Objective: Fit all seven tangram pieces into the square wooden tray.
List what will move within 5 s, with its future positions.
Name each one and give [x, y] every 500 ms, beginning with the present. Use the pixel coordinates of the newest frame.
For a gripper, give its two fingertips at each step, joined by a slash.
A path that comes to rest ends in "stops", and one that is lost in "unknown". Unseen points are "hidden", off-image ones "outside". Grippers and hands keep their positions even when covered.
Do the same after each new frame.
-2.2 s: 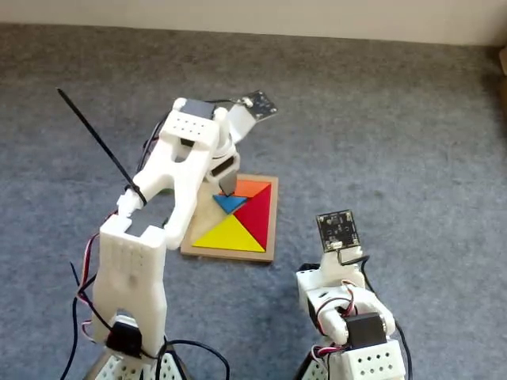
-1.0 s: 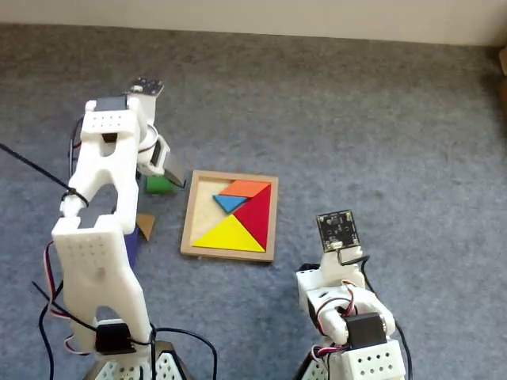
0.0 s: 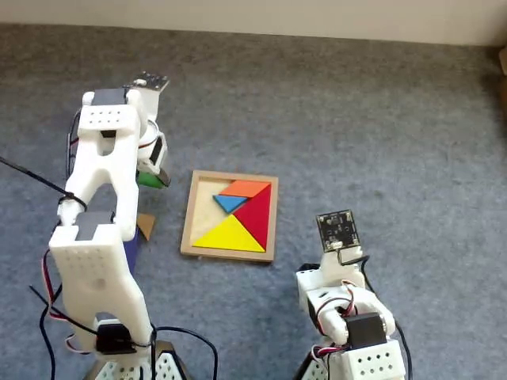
green square tangram piece: [152, 177] [176, 186] [202, 209] [207, 216] [209, 215] [211, 213] stops
left gripper: [139, 174]/[167, 185] [163, 182]/[190, 197] [191, 202]/[213, 224] [197, 207]/[225, 232] [193, 192]/[223, 217] [198, 209]/[212, 219] [210, 209]/[220, 216] [223, 206]/[233, 212] [163, 202]/[190, 215] [112, 209]/[152, 222] [97, 218]/[142, 222]

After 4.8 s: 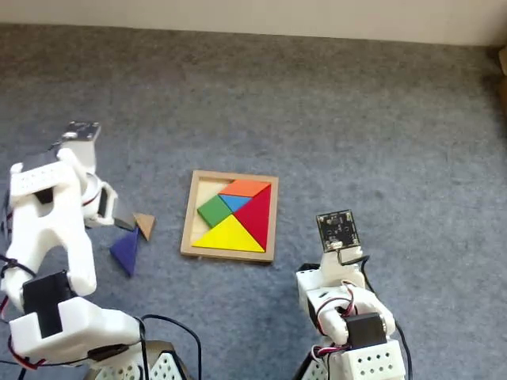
small tan triangle piece: [145, 224] [145, 224] [145, 224] [145, 224] [145, 222] [152, 221] [173, 220] [191, 221] [196, 226] stops
left gripper: [90, 222]/[132, 230] [109, 212]/[157, 211] [120, 216]/[166, 218] [131, 219]/[171, 223] [135, 217]/[163, 225] [142, 217]/[168, 225] [164, 216]/[189, 224] [182, 215]/[208, 224] [182, 217]/[216, 228] [187, 221]/[218, 235] [202, 227]/[222, 237]

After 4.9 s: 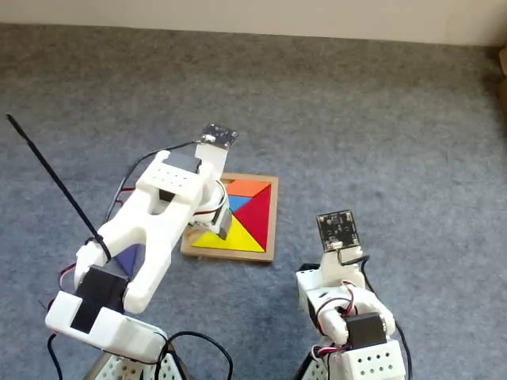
purple triangle piece: [126, 251] [126, 251] [126, 251] [126, 251] [126, 251] [126, 251] [130, 243] [140, 229] [160, 205] [194, 183] [206, 183]
left gripper: [204, 229]/[224, 239] [196, 220]/[212, 227] [206, 229]/[221, 236] [181, 224]/[206, 232] [134, 219]/[172, 230] [103, 239]/[139, 261] [117, 234]/[144, 254] [129, 220]/[150, 237] [149, 198]/[170, 215] [183, 177]/[202, 196] [197, 177]/[213, 197]

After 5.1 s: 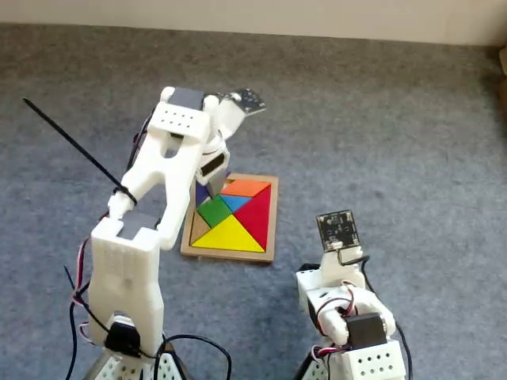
left gripper: [198, 177]/[214, 197] [200, 175]/[215, 195] [200, 175]/[219, 199] [199, 178]/[219, 201] [198, 182]/[213, 198] [196, 187]/[206, 196] [197, 186]/[205, 191] [192, 190]/[200, 196] [182, 201]/[189, 206] [171, 212]/[179, 217] [161, 227]/[169, 230]

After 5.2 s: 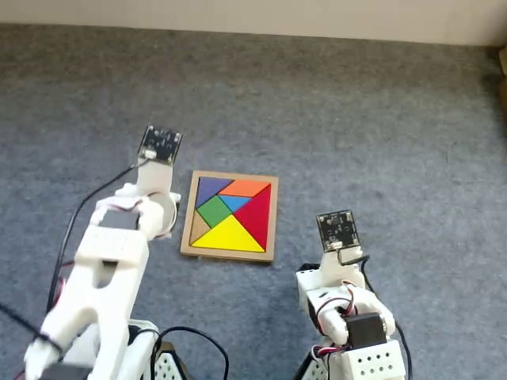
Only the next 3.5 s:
left gripper: [157, 234]/[166, 237] [152, 241]/[160, 244] [149, 246]/[157, 250] [144, 253]/[152, 256] [139, 264]/[148, 267] [139, 272]/[148, 275] [142, 278]/[151, 281] [144, 287]/[153, 290]

